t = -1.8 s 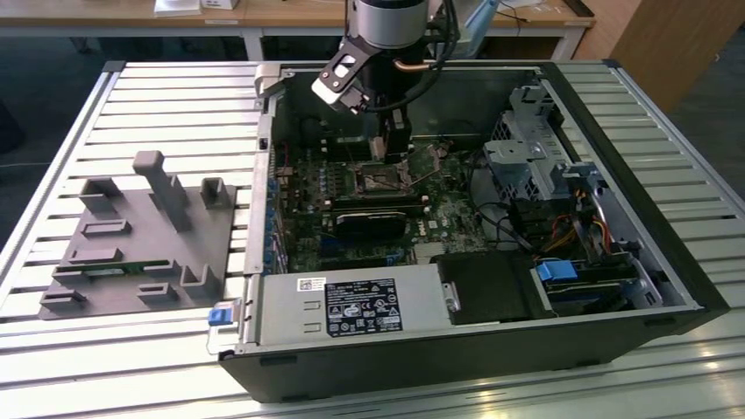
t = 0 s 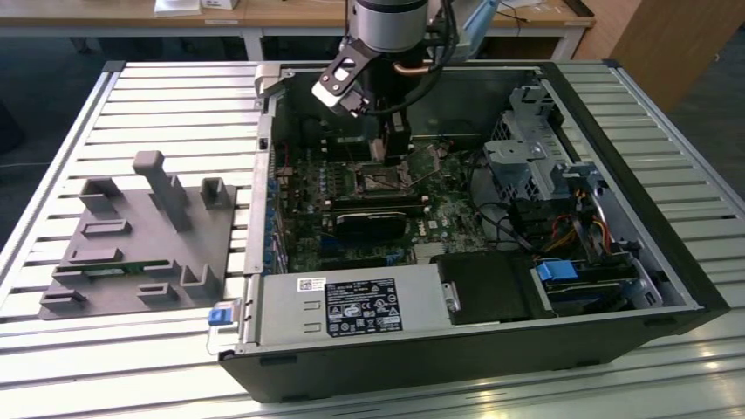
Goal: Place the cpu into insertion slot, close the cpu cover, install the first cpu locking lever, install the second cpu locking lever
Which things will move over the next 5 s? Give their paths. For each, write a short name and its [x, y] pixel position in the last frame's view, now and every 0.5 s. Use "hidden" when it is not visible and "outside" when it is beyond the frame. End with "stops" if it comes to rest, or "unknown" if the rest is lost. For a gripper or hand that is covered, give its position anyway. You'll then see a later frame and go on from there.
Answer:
cpu chip: [385, 151] [385, 152] [385, 153] [384, 154] [384, 154] [384, 155] [383, 158] [383, 161] stops

